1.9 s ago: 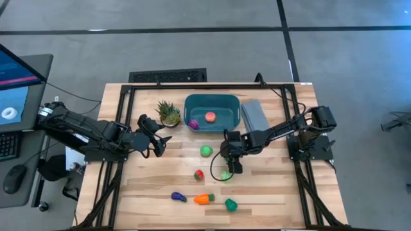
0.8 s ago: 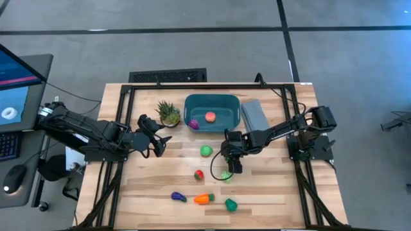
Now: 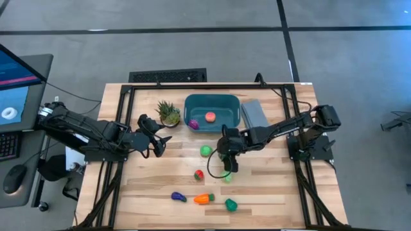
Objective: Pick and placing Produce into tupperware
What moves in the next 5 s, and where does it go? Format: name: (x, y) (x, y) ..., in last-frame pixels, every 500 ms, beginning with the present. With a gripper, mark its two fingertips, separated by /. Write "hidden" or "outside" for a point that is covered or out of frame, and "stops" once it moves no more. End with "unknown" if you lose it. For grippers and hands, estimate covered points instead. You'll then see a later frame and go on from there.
striped green toy watermelon: hidden hidden (223, 118) (225, 111) (228, 102) (226, 98) (217, 103) (210, 105) (203, 106) (200, 108) (198, 111)
robot's right gripper: (221, 161)/(222, 148) (215, 145)/(217, 132) (216, 124)/(220, 111) (219, 118)/(224, 106) (224, 108)/(230, 98) (218, 102)/(225, 93) (210, 107)/(217, 99) (196, 107)/(203, 99) (194, 110)/(200, 102) (195, 112)/(201, 104) (193, 115)/(199, 107)

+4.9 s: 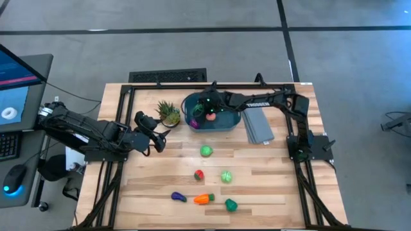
pink toy peach: (211, 116) (220, 114) stops
robot's left gripper: (163, 121)/(170, 130) (164, 122)/(171, 131) (164, 122)/(171, 132) (166, 124)/(172, 134) (171, 139)/(173, 151) (175, 176)/(172, 188) (181, 190)/(178, 202) stops
robot's right gripper: (193, 114)/(200, 106) (192, 117)/(199, 107) (199, 116)/(206, 104) (216, 123)/(220, 113) (238, 129)/(239, 118) (253, 137)/(253, 126) (255, 141)/(255, 131) (263, 142)/(262, 131) (268, 139)/(266, 127) stops

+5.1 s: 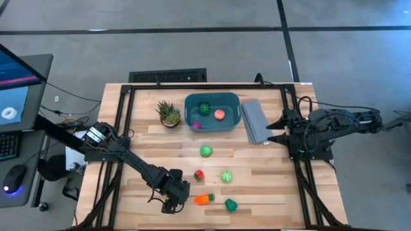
purple toy eggplant: hidden hidden hidden hidden hidden hidden (201, 130) hidden hidden (207, 120) (207, 121)
robot's left gripper: (179, 191)/(177, 202) (180, 191)/(179, 202) (180, 193)/(179, 199) (184, 189)/(184, 195) (193, 177)/(193, 183) (196, 147)/(198, 153) (201, 119)/(203, 125) (211, 105)/(213, 110) (210, 112)/(212, 117) stops

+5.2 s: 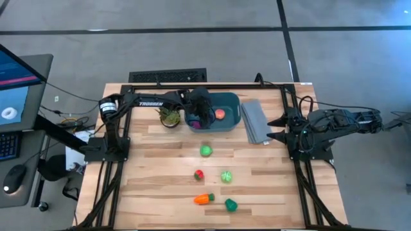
robot's left gripper: (209, 111)/(212, 118) (214, 109)/(215, 116) (208, 133)/(207, 141) (206, 149)/(206, 158) (197, 158)/(199, 166) (193, 161)/(197, 170) (193, 162)/(198, 174) (194, 166)/(199, 179) (195, 167)/(200, 180) stops

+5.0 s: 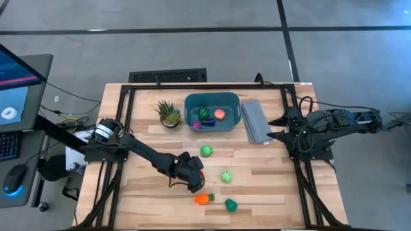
red toy strawberry: (199, 175) (199, 175) (200, 174) (206, 169) (211, 152) (207, 127) (201, 106) (201, 104) hidden hidden hidden
robot's left gripper: (197, 167)/(202, 179) (198, 169)/(202, 177) (199, 169)/(202, 177) (205, 168)/(208, 176) (212, 147)/(214, 156) (207, 118)/(210, 126) (200, 101)/(204, 107) (199, 105)/(204, 111) (200, 103)/(205, 109) (200, 102)/(207, 111) (213, 114)/(215, 125)
robot's right gripper: (267, 135)/(268, 124) (267, 135)/(269, 124) (267, 135)/(269, 124) (267, 135)/(269, 124) (267, 135)/(269, 124) (267, 135)/(269, 124) (267, 133)/(269, 123) (264, 134)/(267, 124) (260, 138)/(262, 128) (260, 138)/(262, 129) (260, 143)/(261, 134)

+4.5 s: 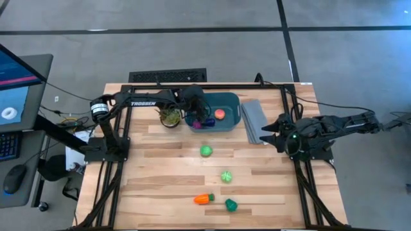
robot's left gripper: (200, 102)/(207, 111) (213, 114)/(215, 125) (204, 150)/(202, 161) (199, 170)/(199, 184) (199, 182)/(200, 195) (199, 187)/(202, 200) (205, 193)/(208, 205) (202, 194)/(205, 207) (203, 192)/(205, 204) (204, 190)/(206, 202) (206, 191)/(208, 204)
robot's right gripper: (260, 138)/(262, 129) (260, 143)/(261, 134) (259, 150)/(260, 140) (259, 152)/(259, 142) (259, 154)/(259, 144) (260, 154)/(259, 144) (265, 163)/(261, 152) (270, 168)/(264, 157) stops

